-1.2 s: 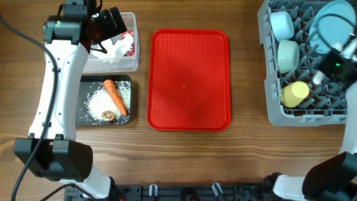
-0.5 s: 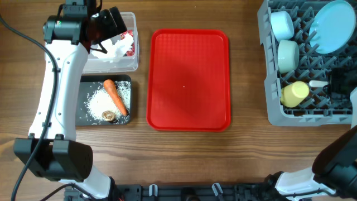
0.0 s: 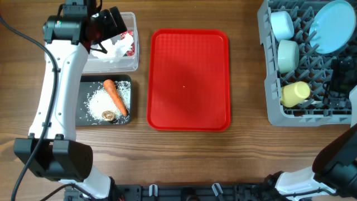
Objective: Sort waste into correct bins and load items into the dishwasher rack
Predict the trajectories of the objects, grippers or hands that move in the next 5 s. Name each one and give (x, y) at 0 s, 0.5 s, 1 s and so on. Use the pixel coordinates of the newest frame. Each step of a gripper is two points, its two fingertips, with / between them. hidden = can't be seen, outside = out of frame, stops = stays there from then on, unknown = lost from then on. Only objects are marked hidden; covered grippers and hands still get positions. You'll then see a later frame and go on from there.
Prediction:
robot's left gripper: (91, 35)/(119, 23) (91, 35)/(119, 23) (91, 35)/(119, 23) (91, 35)/(119, 23) (91, 35)/(119, 23) (91, 34)/(119, 23) (91, 35)/(119, 24) (91, 35)/(119, 24) (91, 35)/(119, 23) (89, 34)/(118, 23) (76, 36)/(108, 29)
robot's right gripper: (334, 69)/(328, 95) (348, 42)/outside (270, 45)/(297, 48) (237, 57)/(264, 55) (246, 49)/(277, 45) (247, 94)/(279, 85) (246, 105)/(278, 97) stops

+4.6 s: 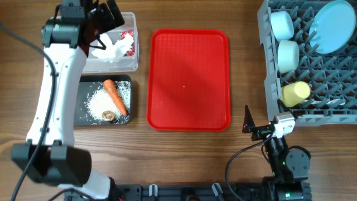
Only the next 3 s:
robot's left gripper: (87, 24)/(116, 13) (77, 53)/(108, 47) (78, 96)/(107, 92) (78, 103)/(108, 100) (85, 109)/(112, 104) stops

